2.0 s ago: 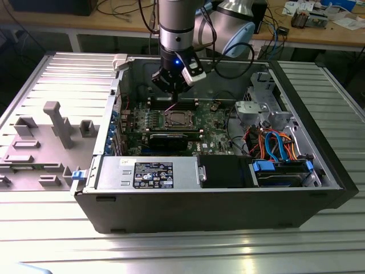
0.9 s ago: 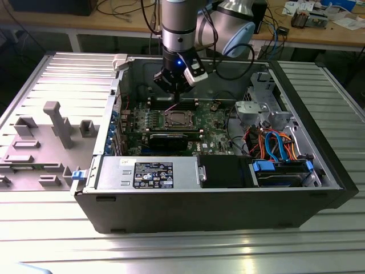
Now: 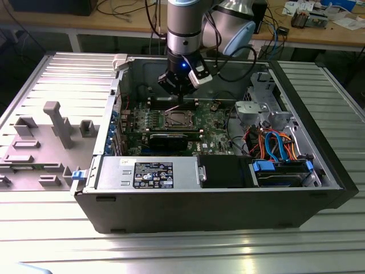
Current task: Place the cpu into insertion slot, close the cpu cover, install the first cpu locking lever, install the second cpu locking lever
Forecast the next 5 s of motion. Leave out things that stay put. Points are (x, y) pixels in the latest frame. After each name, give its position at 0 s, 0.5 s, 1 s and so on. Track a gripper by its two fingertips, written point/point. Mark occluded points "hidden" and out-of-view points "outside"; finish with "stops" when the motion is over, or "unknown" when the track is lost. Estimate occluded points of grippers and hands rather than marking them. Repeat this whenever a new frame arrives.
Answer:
gripper: (180, 103)/(180, 103) (182, 104)/(182, 104) (183, 105)/(183, 105) (184, 107)/(183, 107) stops

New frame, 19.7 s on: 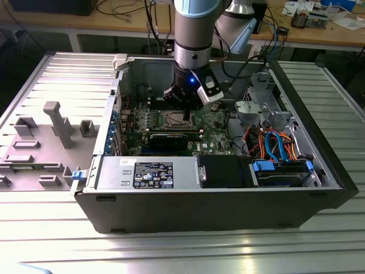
gripper: (186, 118)/(186, 118) (187, 116)/(186, 116) (185, 115)/(185, 115) (184, 115)/(184, 115) (184, 116)/(183, 116) (183, 118)/(183, 118) (181, 119)/(180, 119) (178, 120)/(177, 120) (176, 121)/(176, 121) (174, 122)/(174, 122) (173, 123)/(172, 123)

